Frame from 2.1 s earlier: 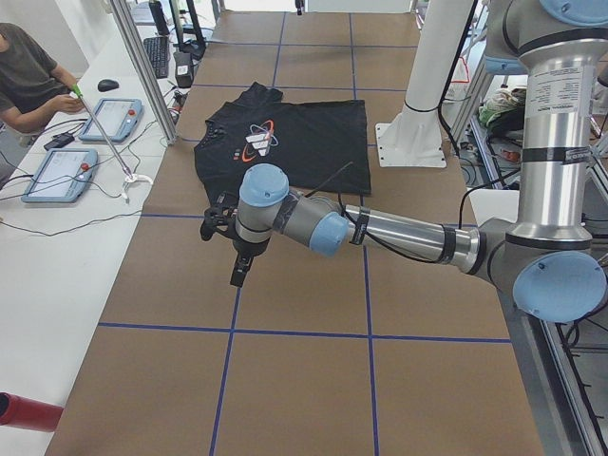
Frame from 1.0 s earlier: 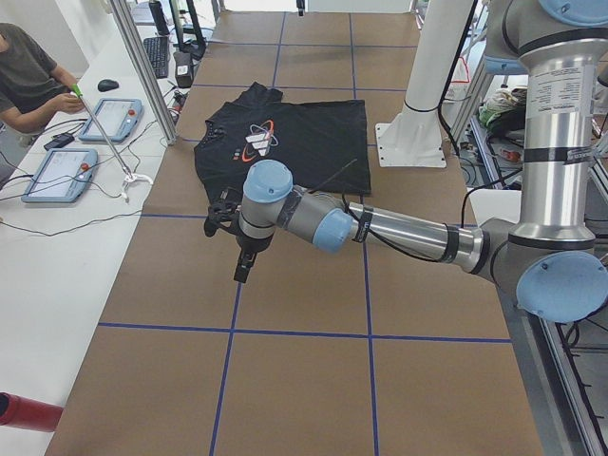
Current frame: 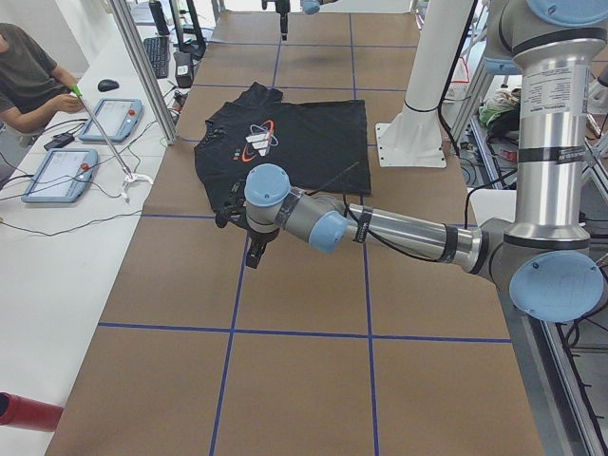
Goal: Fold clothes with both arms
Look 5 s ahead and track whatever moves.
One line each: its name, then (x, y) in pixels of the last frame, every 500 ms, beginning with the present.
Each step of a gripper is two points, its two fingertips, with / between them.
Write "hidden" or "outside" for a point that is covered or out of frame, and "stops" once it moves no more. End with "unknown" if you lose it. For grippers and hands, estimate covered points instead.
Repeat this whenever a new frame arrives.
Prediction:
robot's left gripper: (255, 262)/(267, 233) (255, 256)/(267, 227) (254, 252)/(266, 223) (254, 245)/(265, 216) (253, 244)/(265, 215) (254, 245)/(266, 216) (254, 242)/(265, 214) (253, 242)/(265, 214) (253, 241)/(265, 213) (249, 228)/(263, 201) (234, 207)/(247, 183)
robot's right gripper: (287, 39)/(288, 33) (268, 65)/(271, 57) (257, 78)/(260, 71) (256, 84)/(258, 77) (254, 88)/(255, 81) (255, 87)/(255, 86) (252, 86)/(253, 86) (248, 100)/(248, 100) (242, 111)/(243, 111) (243, 115)/(243, 115) (245, 122)/(250, 117)

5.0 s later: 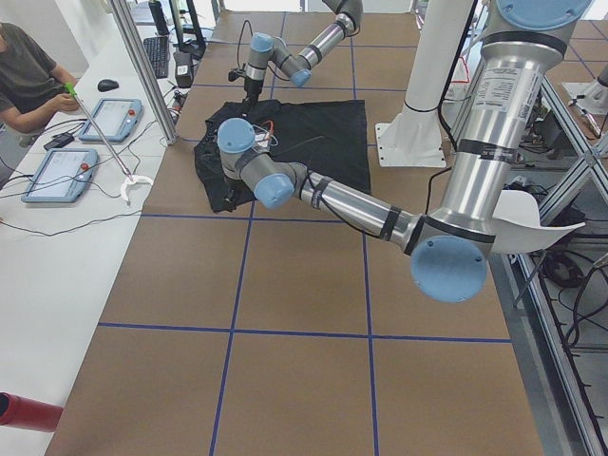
robot's left gripper: (234, 207)/(248, 183) (211, 213)/(226, 193) (204, 218)/(218, 201) (210, 215)/(219, 204) (212, 216)/(221, 205) (213, 214)/(220, 205) (213, 213)/(220, 206) (216, 207)/(216, 207) (223, 176)/(223, 176) (246, 146)/(246, 146) (239, 148)/(239, 147)
robot's right gripper: (245, 122)/(250, 117) (258, 106)/(264, 101) (276, 89)/(281, 86) (277, 88)/(282, 85) (277, 88)/(282, 85) (277, 88)/(282, 85) (277, 88)/(282, 85) (277, 88)/(282, 85) (278, 85)/(283, 82) stops

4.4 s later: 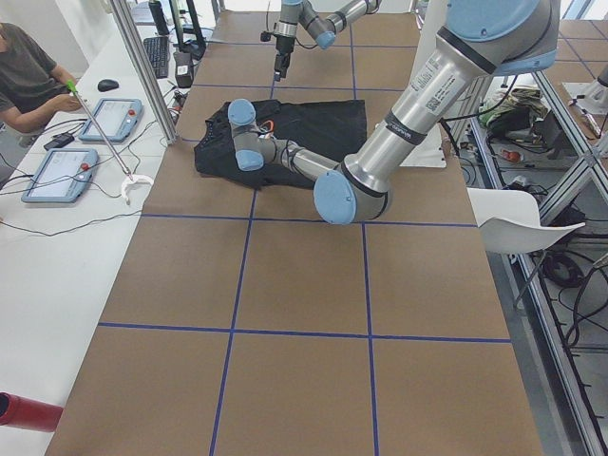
robot's left gripper: (245, 147)/(245, 147) (240, 147)/(240, 147) (234, 144)/(234, 144) (233, 141)/(235, 135) (244, 140)/(249, 120) (259, 141)/(264, 118) (262, 144)/(266, 121) (263, 146)/(267, 123) (263, 150)/(267, 127) stops
robot's right gripper: (278, 82)/(283, 79) (278, 83)/(283, 80) (277, 84)/(283, 81) (277, 85)/(282, 81) (291, 83)/(298, 79) (319, 84)/(329, 80) (343, 96)/(352, 91) (353, 100)/(360, 95) (357, 102)/(364, 97) (360, 103)/(367, 98) (362, 104)/(365, 102)

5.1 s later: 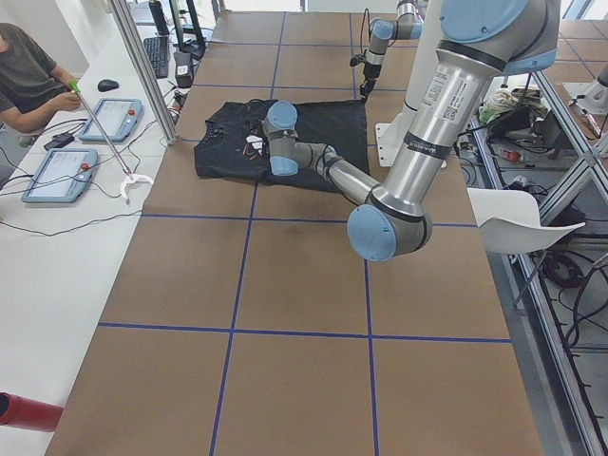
robot's left gripper: (264, 152)/(267, 129) (268, 155)/(270, 132) (300, 171)/(296, 148) (340, 185)/(333, 164) (368, 195)/(360, 177) (372, 193)/(366, 179) (374, 191)/(369, 179) (376, 192)/(371, 180) (377, 191)/(373, 182) (376, 182)/(376, 182) (381, 155)/(381, 154)
robot's right gripper: (364, 103)/(364, 103) (365, 96)/(365, 96) (369, 91)/(370, 91) (371, 90)/(371, 90) (371, 89)/(371, 89) (371, 89)/(371, 89) (371, 89)/(371, 89) (371, 89)/(371, 88) (371, 89)/(371, 88) (371, 88)/(371, 88) (373, 79)/(373, 79)

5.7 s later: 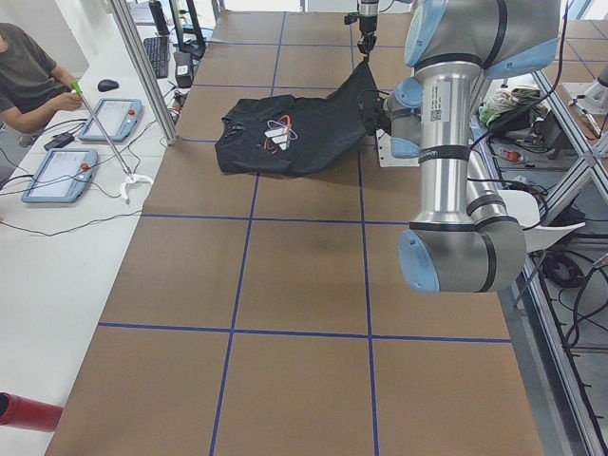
black printed T-shirt: (293, 131) (284, 132) (276, 132) (271, 132) (268, 133) (267, 135) stops
robot's left gripper: (376, 123)/(376, 123) (333, 128)/(333, 128) (297, 138)/(297, 138) (271, 147)/(271, 147) (252, 159)/(252, 159) (241, 171)/(241, 171) (236, 178)/(236, 177) (237, 187)/(234, 177) (236, 186)/(233, 171) stops
robot's right gripper: (365, 63)/(365, 63) (333, 55)/(333, 55) (309, 54)/(309, 54) (289, 58)/(289, 58) (268, 70)/(268, 70) (261, 84)/(261, 84) (259, 90)/(260, 89) (256, 91)/(256, 91) (258, 87)/(268, 83) (285, 89)/(296, 85) (299, 99)/(309, 96)

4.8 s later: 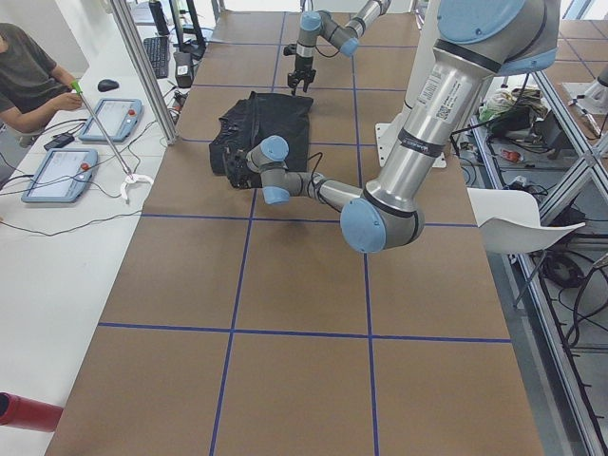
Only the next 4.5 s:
black printed T-shirt: (265, 138) (265, 138) (266, 137) (277, 132) (288, 126) (298, 122) (308, 122) (316, 122) stops
robot's left gripper: (236, 183)/(233, 169) (236, 182)/(233, 168) (236, 182)/(233, 168) (236, 183)/(233, 168) (239, 174)/(237, 159) (253, 159)/(250, 144) (277, 156)/(274, 142) (306, 156)/(303, 144) (324, 162)/(322, 153) (326, 165)/(325, 157)
robot's right gripper: (295, 97)/(306, 94) (304, 102)/(313, 98) (308, 101)/(313, 99) (312, 97)/(312, 97) (329, 84)/(329, 84) (361, 86)/(361, 86) (376, 85)/(377, 85) (375, 85)/(381, 81) (352, 77)/(367, 70) (345, 76)/(361, 69)

